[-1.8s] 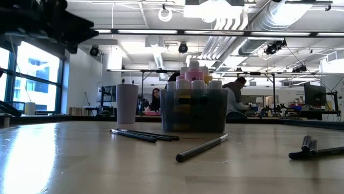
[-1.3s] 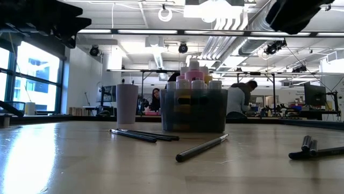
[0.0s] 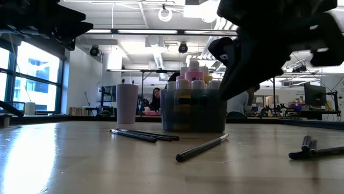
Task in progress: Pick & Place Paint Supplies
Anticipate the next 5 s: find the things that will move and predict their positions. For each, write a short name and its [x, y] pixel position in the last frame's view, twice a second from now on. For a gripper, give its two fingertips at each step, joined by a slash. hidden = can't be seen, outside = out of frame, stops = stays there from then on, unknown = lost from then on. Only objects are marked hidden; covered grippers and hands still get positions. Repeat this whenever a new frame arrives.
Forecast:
black paintbrush with silver ferrule: [202, 148] [202, 148] [202, 148] [202, 148] [202, 148] [202, 148] [202, 148] [202, 148] [200, 146] [192, 142] [190, 142]
robot's right gripper: [218, 97]/[218, 97] [208, 97]/[204, 96] [232, 119]/[217, 115] [227, 129]/[214, 125] [231, 133]/[219, 127] [236, 132]/[223, 128] [214, 114]/[208, 111] [211, 110]/[211, 110] [209, 125]/[209, 125] [228, 138]/[228, 138] [230, 119]/[230, 119]

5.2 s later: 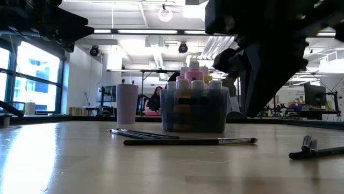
black paintbrush with silver ferrule: [190, 142] [190, 142] [190, 142] [190, 142] [190, 142] [190, 126] [188, 64] [184, 18] [180, 3] [153, 10] [144, 11]
robot's left gripper: [94, 30]/[88, 22] [94, 30]/[88, 22] [94, 30]/[88, 22] [94, 30]/[88, 22] [94, 30]/[88, 22] [94, 30]/[88, 22] [88, 24]/[78, 14] [90, 14]/[82, 3] [94, 17]/[87, 3] [106, 23]/[102, 6] [116, 20]/outside
robot's right gripper: [245, 116]/[245, 116] [242, 116]/[240, 116] [250, 117]/[239, 118] [249, 136]/[240, 135] [252, 147]/[245, 145] [254, 143]/[254, 143] [244, 80]/[244, 80] [227, 40]/[227, 40] [201, 18]/[201, 18] [190, 31]/[190, 31] [177, 23]/[177, 23]

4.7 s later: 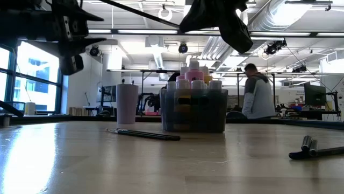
black paintbrush with silver ferrule: [142, 13] [145, 9] [147, 5] [146, 6] [144, 8] hidden hidden hidden [145, 2] [147, 3] hidden
robot's left gripper: [105, 37]/[103, 20] [127, 10]/outside [130, 15]/outside [120, 5]/outside [122, 10]/outside [124, 3]/[124, 1] [123, 4]/[123, 2] [123, 5]/[122, 4] [128, 10]/[128, 9] [147, 16]/[146, 15] [150, 17]/[150, 16]
robot's right gripper: [183, 29]/[183, 29] [178, 21]/[178, 21] [182, 13]/[182, 13] [181, 17]/[181, 16] [180, 17]/[180, 17] [181, 16]/[181, 16] [182, 5]/[182, 5] outside outside outside outside

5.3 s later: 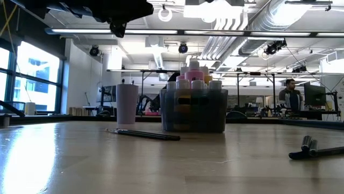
robot's left gripper: [152, 8]/[152, 7] [153, 3]/[153, 3] [153, 2]/[152, 2] [152, 3]/[152, 2] outside outside outside outside outside outside outside

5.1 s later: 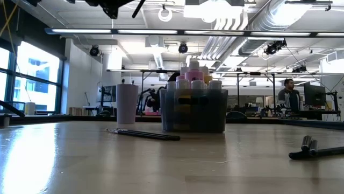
black paintbrush with silver ferrule: [140, 4] [143, 14] [146, 22] [148, 25] [147, 25] [146, 25] [141, 24] [135, 24] [130, 23] [130, 46] [130, 70]
robot's left gripper: outside [135, 4]/outside [149, 8]/outside [159, 12]/[157, 1] [167, 12]/[166, 2] [167, 7]/[166, 6] [166, 5]/[166, 4] [155, 12]/[155, 12] [137, 19]/[137, 19] [139, 45]/[139, 45] [137, 66]/[137, 66]

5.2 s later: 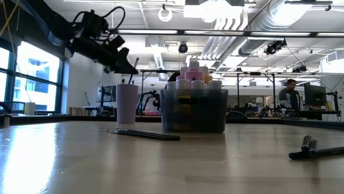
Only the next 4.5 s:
black paintbrush with silver ferrule: [131, 79] [128, 100] stops
robot's left gripper: [137, 72]/[137, 72] [137, 76]/[139, 75] [140, 55]/[142, 53] [115, 44]/[115, 44] [107, 53]/[107, 53] [102, 75]/[102, 75] [121, 93]/[115, 94] [128, 102]/[120, 103] [124, 122]/[115, 122] [126, 122]/[117, 122]

